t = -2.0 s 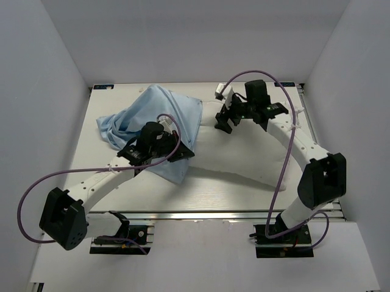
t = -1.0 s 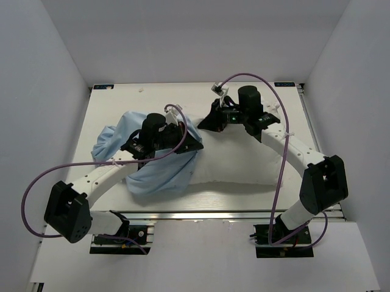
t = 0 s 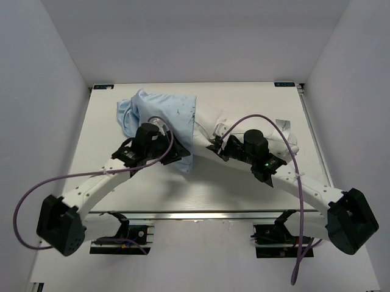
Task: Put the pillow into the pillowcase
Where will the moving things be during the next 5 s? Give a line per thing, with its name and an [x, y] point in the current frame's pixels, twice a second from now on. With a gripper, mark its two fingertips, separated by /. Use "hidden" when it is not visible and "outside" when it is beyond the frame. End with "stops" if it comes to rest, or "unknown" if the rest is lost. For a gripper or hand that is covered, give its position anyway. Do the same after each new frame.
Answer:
white pillow: [219, 133] [219, 133] [219, 133] [219, 133] [219, 133] [219, 135] [219, 139] [218, 143] [216, 146] [203, 117] [223, 103]
light blue pillowcase: [162, 124] [162, 124] [162, 124] [162, 124] [162, 124] [162, 125] [160, 128] [158, 130] [156, 128] [143, 105] [171, 83]
robot's left gripper: [182, 157]/[190, 153] [167, 123]/[178, 118] [182, 118]/[196, 116] [188, 121]/[196, 121] [190, 121]/[190, 121] [190, 125]/[190, 125] [191, 127]/[191, 127] [188, 136]/[188, 136] [191, 121]/[191, 121] [210, 90]/[210, 90] [222, 85]/[222, 85]
robot's right gripper: [207, 144]/[208, 143] [207, 144]/[207, 142] [207, 143]/[207, 142] [206, 142]/[207, 141] [206, 142]/[206, 141] [206, 143]/[207, 141] [204, 139]/[211, 124] [204, 136]/[214, 117] [197, 139]/[197, 139] [198, 80]/[198, 80] [212, 85]/[212, 85]

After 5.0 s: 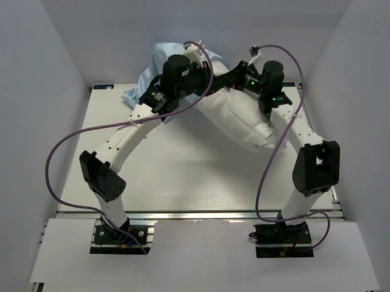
white pillow: [224, 101] [215, 125] [214, 125] [214, 125] [214, 125] [214, 123] [214, 108] [214, 100] [214, 109] [213, 117] [202, 112]
light blue pillowcase: [172, 82] [167, 103] [167, 101] [167, 101] [167, 101] [167, 99] [168, 86] [170, 81] [172, 91] [175, 101] [163, 102]
robot's left gripper: [223, 84]/[223, 84] [185, 90]/[195, 90] [178, 103]/[189, 105] [183, 99]/[194, 101] [188, 100]/[196, 102] [185, 97]/[185, 97] [218, 79]/[218, 79] [224, 94]/[224, 94] [208, 116]/[208, 116] [204, 114]/[204, 114] [211, 116]/[211, 116]
robot's right gripper: [215, 78]/[215, 78] [207, 102]/[208, 102] [208, 102]/[208, 102] [207, 102]/[207, 102] [206, 104]/[206, 104] [205, 104]/[205, 104] [200, 79]/[200, 79] [204, 82]/[210, 81] [224, 110]/[234, 94] [221, 140]/[231, 126] [211, 112]/[211, 112]

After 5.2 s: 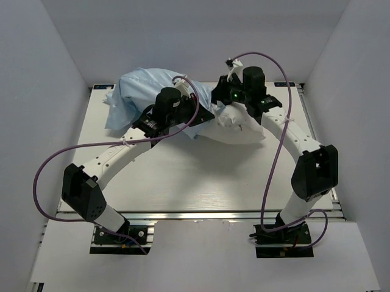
white pillow: [199, 109] [194, 119] [200, 147] [201, 152] [201, 152] [201, 152] [201, 152] [204, 137] [208, 119] [207, 126] [206, 130]
light blue pillowcase: [158, 102] [152, 114] [154, 140] [155, 145] [155, 145] [155, 145] [155, 143] [162, 129] [171, 113] [173, 116] [174, 118]
robot's left gripper: [215, 116]/[215, 116] [211, 131]/[211, 131] [191, 153]/[201, 153] [197, 120]/[213, 120] [195, 117]/[210, 121] [195, 117]/[195, 117] [203, 109]/[203, 109] [222, 90]/[222, 90] [232, 76]/[232, 76] [211, 143]/[211, 143] [209, 145]/[209, 145]
robot's right gripper: [206, 97]/[206, 97] [199, 129]/[206, 123] [226, 123]/[235, 104] [225, 123]/[235, 113] [230, 120]/[241, 111] [226, 121]/[237, 111] [216, 129]/[217, 126] [211, 107]/[211, 107] [220, 83]/[220, 83] [222, 124]/[224, 118] [235, 121]/[247, 105]

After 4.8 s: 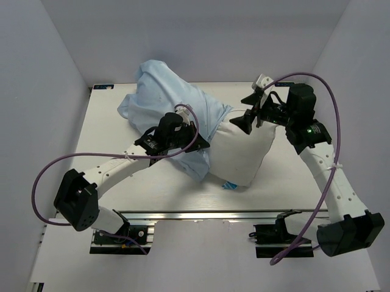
white pillow: [206, 130] [206, 130] [190, 140] [189, 121] [199, 115] [193, 134] [189, 136] [186, 137] [185, 137] stops
light blue pillowcase: [174, 118] [174, 118] [162, 122] [162, 114] [172, 110] [178, 125] [174, 128] [168, 128] [167, 128] stops
robot's left gripper: [209, 145]/[209, 145] [207, 145]/[207, 145] [221, 131]/[221, 131] [224, 114]/[224, 114] [227, 118]/[227, 118] [198, 155]/[210, 155] [201, 127]/[215, 131] [203, 132]/[218, 137] [203, 137]/[213, 140] [202, 136]/[202, 136] [227, 123]/[227, 123]
robot's right gripper: [230, 119]/[241, 101] [238, 128]/[247, 114] [216, 134]/[216, 134] [215, 95]/[215, 95] [232, 79]/[233, 78] [228, 127]/[228, 126] [216, 135]/[217, 134] [210, 136]/[211, 135] [207, 138]/[208, 137] [206, 138]/[207, 137] [201, 132]/[201, 131]

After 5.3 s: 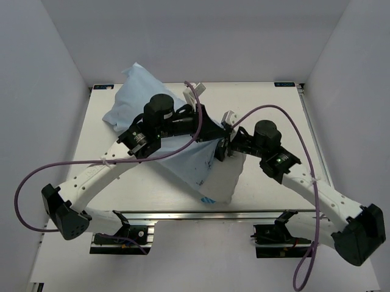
white pillow: [183, 139] [188, 141] [188, 141] [181, 142] [179, 120] [175, 120] [172, 141] [175, 153] stops
light blue pillowcase: [166, 128] [170, 133] [170, 133] [162, 131] [163, 117] [158, 121] [157, 142] [161, 155] stops
robot's left gripper: [227, 133]/[227, 133] [221, 146]/[221, 146] [218, 146]/[218, 146] [224, 135]/[224, 135] [231, 109]/[231, 109] [223, 142]/[227, 144] [211, 137]/[218, 142] [210, 126]/[224, 126] [208, 104]/[223, 103] [206, 121]/[219, 121] [211, 120]/[224, 121]
robot's right gripper: [202, 147]/[209, 131] [223, 149]/[236, 127] [227, 155]/[240, 136] [212, 155]/[212, 154] [218, 85]/[219, 84] [219, 121]/[220, 119] [230, 171]/[234, 151] [237, 150]/[252, 139] [230, 126]/[244, 124] [228, 136]/[232, 136] [228, 133]/[228, 133]

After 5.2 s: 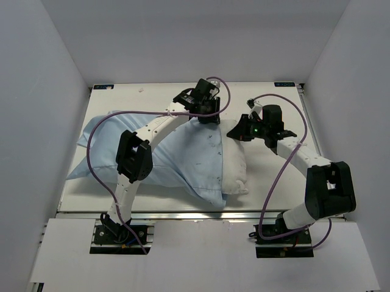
white pillow: [174, 154] [175, 153] [179, 144] [186, 122] [183, 108] [185, 109] stops
light blue pillowcase: [158, 156] [160, 155] [165, 145] [175, 122] [180, 107] [183, 109] [185, 111] stops
robot's left gripper: [213, 122]/[219, 122] [213, 124]/[213, 124] [227, 106]/[227, 106] [235, 81]/[235, 81] [249, 74]/[249, 74] [247, 93]/[247, 93] [239, 102]/[246, 99] [225, 92]/[238, 93] [222, 156]/[236, 160] [223, 143]/[237, 147] [233, 145]/[233, 145]
robot's right gripper: [227, 134]/[228, 134] [226, 136]/[226, 136] [224, 123]/[224, 123] [218, 105]/[218, 105] [225, 100]/[225, 100] [233, 103]/[239, 101] [270, 113]/[278, 108] [252, 144]/[261, 146] [247, 146]/[256, 151] [245, 145]/[253, 151] [240, 142]/[240, 142]

